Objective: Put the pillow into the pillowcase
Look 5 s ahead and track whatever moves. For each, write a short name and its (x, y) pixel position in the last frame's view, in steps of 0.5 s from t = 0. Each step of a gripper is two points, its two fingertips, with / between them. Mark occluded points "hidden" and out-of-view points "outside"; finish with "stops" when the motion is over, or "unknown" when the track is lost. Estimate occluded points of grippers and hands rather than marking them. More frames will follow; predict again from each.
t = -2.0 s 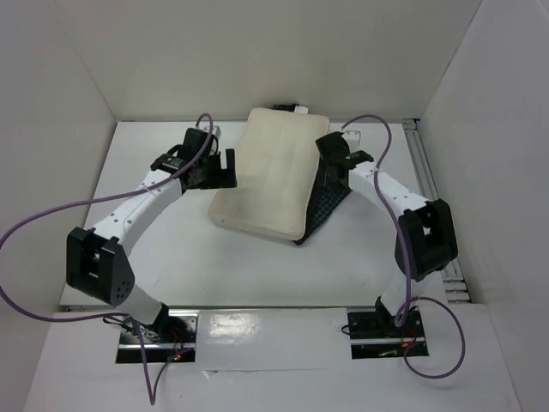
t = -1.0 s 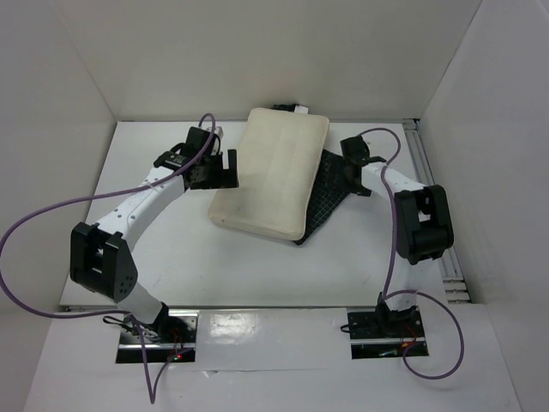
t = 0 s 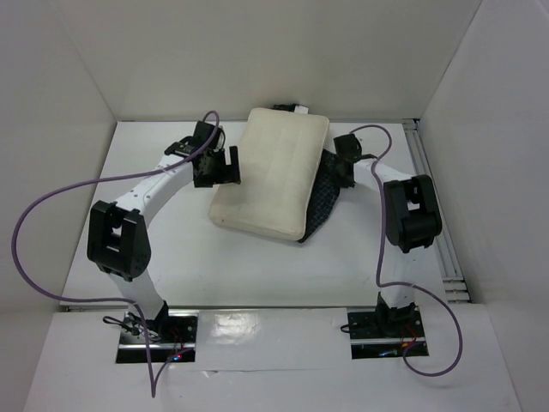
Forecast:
cream pillow: (271, 173) (300, 174) (315, 182) (331, 198) stops
dark checked pillowcase: (301, 173) (336, 164) (377, 146) (380, 148) (315, 155) (273, 159) (279, 182) (279, 182) (280, 180) (241, 160) (170, 158)
robot's left gripper: (213, 185)/(239, 182) (215, 182)/(241, 178) (242, 181)/(266, 177) (247, 185)/(270, 182) (163, 155)/(186, 140) (165, 160)/(183, 144) (200, 195)/(212, 179) (207, 180)/(230, 179) (215, 174)/(236, 175) (176, 114)/(176, 114) (182, 131)/(182, 131)
robot's right gripper: (337, 185)/(337, 185) (357, 140)/(357, 140) (373, 96)/(373, 96) (371, 54)/(371, 54) (228, 108)/(228, 108) (203, 88)/(203, 88) (222, 120)/(222, 120) (224, 121)/(224, 121) (225, 121)/(225, 121) (212, 107)/(212, 107) (219, 122)/(219, 122)

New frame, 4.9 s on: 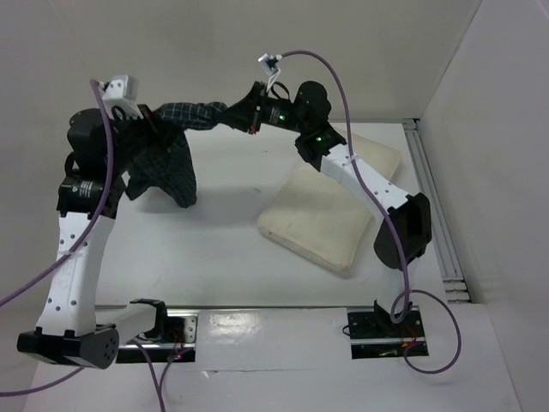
cream pillow: (331, 198) (331, 198) (333, 198) (353, 193) (367, 191) stops
dark checked pillowcase: (167, 153) (193, 192) (204, 209) (204, 209) (204, 209) (200, 202) (210, 168) (225, 210) (226, 211) (226, 211) (229, 203)
robot's left gripper: (178, 124)/(178, 124) (187, 175)/(203, 171) (174, 199)/(193, 191) (165, 198)/(184, 190) (160, 214)/(183, 201) (175, 203)/(175, 203) (159, 158)/(159, 158) (174, 220)/(193, 205) (188, 196)/(207, 184) (224, 192)/(224, 192) (196, 127)/(196, 127)
robot's right gripper: (216, 116)/(216, 116) (293, 143)/(311, 148) (264, 200)/(286, 198) (331, 199)/(331, 199) (221, 209)/(247, 201) (220, 205)/(220, 205) (282, 136)/(282, 136) (268, 139)/(291, 140) (246, 196)/(270, 192) (250, 217)/(251, 217) (263, 172)/(263, 172)

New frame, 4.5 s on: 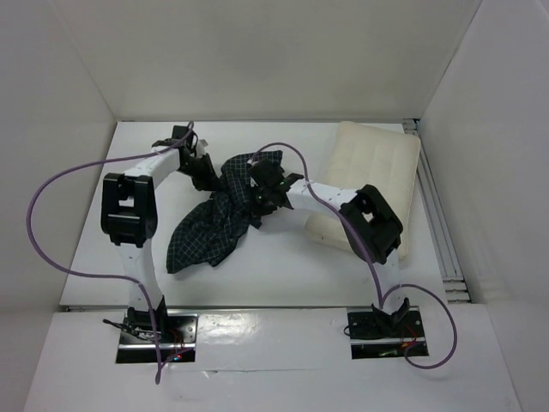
dark checked pillowcase: (226, 211) (229, 203) (232, 194) (233, 191) (233, 191) (236, 186) (231, 129) (233, 169) (239, 198) stops
robot's left gripper: (224, 190)/(224, 190) (191, 122)/(191, 122) (174, 154)/(183, 147) (168, 183)/(186, 171) (166, 191)/(183, 177) (183, 180)/(183, 180) (189, 90)/(189, 90) (156, 161)/(174, 149) (175, 165)/(193, 157) (202, 191)/(220, 187) (187, 190)/(204, 183)
robot's right gripper: (251, 216)/(251, 216) (264, 166)/(264, 166) (235, 127)/(260, 121) (250, 199)/(275, 191) (211, 241)/(235, 228) (230, 227)/(230, 227) (279, 111)/(279, 111) (257, 214)/(261, 211) (291, 197)/(315, 193) (326, 211)/(326, 211) (333, 207)/(362, 214)

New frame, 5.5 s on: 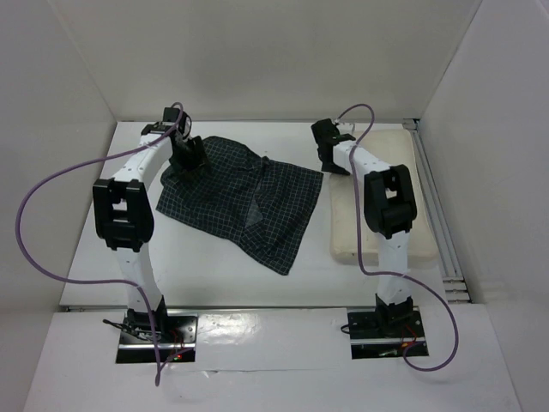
cream pillow: (378, 197) (339, 206) (332, 217) (332, 217) (332, 217) (352, 229) stops
dark checked pillowcase: (240, 201) (240, 201) (238, 198) (238, 198) (238, 198) (224, 191) (208, 191) stops
robot's left gripper: (194, 180)/(211, 172) (190, 176)/(208, 168) (184, 173)/(203, 164) (150, 174)/(169, 164) (173, 169)/(173, 169) (147, 121)/(147, 121) (153, 147)/(177, 140) (219, 171)/(243, 171) (217, 193)/(238, 193) (214, 194)/(227, 194) (218, 194)/(218, 194)
robot's right gripper: (334, 171)/(347, 173) (307, 181)/(307, 181) (303, 203)/(328, 198) (244, 179)/(271, 171) (268, 195)/(268, 195) (290, 213)/(290, 213) (288, 223)/(288, 223) (286, 218)/(286, 218) stops

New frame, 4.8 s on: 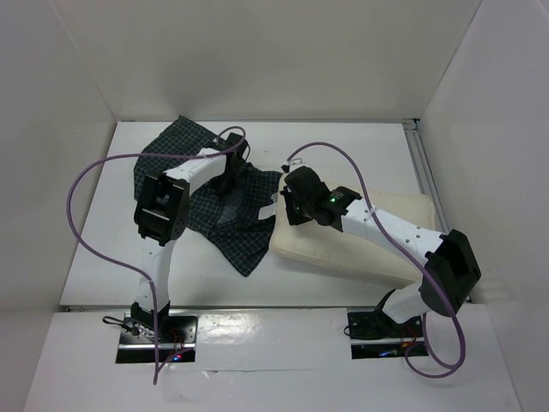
cream pillow: (354, 233) (354, 233) (332, 225) (317, 231) (315, 232) (309, 229) (306, 225) (304, 221) (303, 220) (302, 220) (297, 218)
dark checked pillowcase: (208, 191) (208, 191) (209, 191) (214, 194) (216, 194) (218, 196) (220, 195) (220, 192) (220, 191) (218, 190) (214, 190)
robot's left gripper: (218, 194)/(219, 194) (219, 190)/(219, 190) (222, 187)/(222, 187) (215, 181)/(215, 181) (220, 181)/(220, 181) (219, 187)/(219, 187) (222, 188)/(222, 188) (228, 184)/(228, 184) (233, 187)/(233, 187) (245, 183)/(245, 183) (245, 182)/(245, 182)
robot's right gripper: (289, 216)/(289, 216) (289, 215)/(289, 215) (273, 191)/(273, 191) (248, 220)/(248, 220) (248, 219)/(248, 219) (240, 204)/(240, 204) (239, 190)/(239, 190) (235, 193)/(238, 192) (283, 158)/(309, 159) (298, 182)/(298, 182) (289, 179)/(289, 179)

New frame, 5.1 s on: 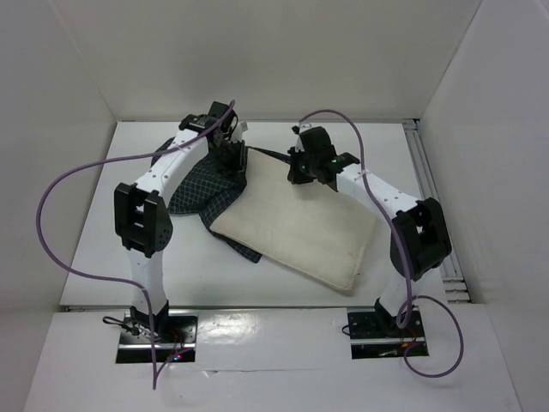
cream pillow: (296, 218) (290, 221) (286, 224) (286, 225) (286, 226) (286, 226) (286, 226) (289, 227) (293, 235) (298, 233) (298, 233)
dark checked pillowcase: (214, 190) (207, 196) (193, 209) (191, 211) (190, 211) (190, 211) (191, 211) (201, 203) (223, 184) (240, 170) (233, 169)
robot's left gripper: (246, 184)/(246, 184) (227, 185)/(251, 185) (223, 154)/(245, 151) (208, 170)/(228, 168) (216, 175)/(221, 174) (212, 175)/(223, 174) (217, 176)/(217, 176) (251, 167)/(251, 167) (288, 169)/(288, 169) (273, 165)/(291, 162) (194, 187)/(212, 175)
robot's right gripper: (288, 178)/(288, 178) (279, 180)/(279, 180) (268, 187)/(268, 187) (265, 190)/(265, 190) (266, 190)/(266, 190) (266, 190)/(266, 190) (266, 190)/(266, 190) (269, 188)/(269, 188) (288, 188)/(288, 188) (295, 183)/(315, 189) (255, 172)/(284, 165)

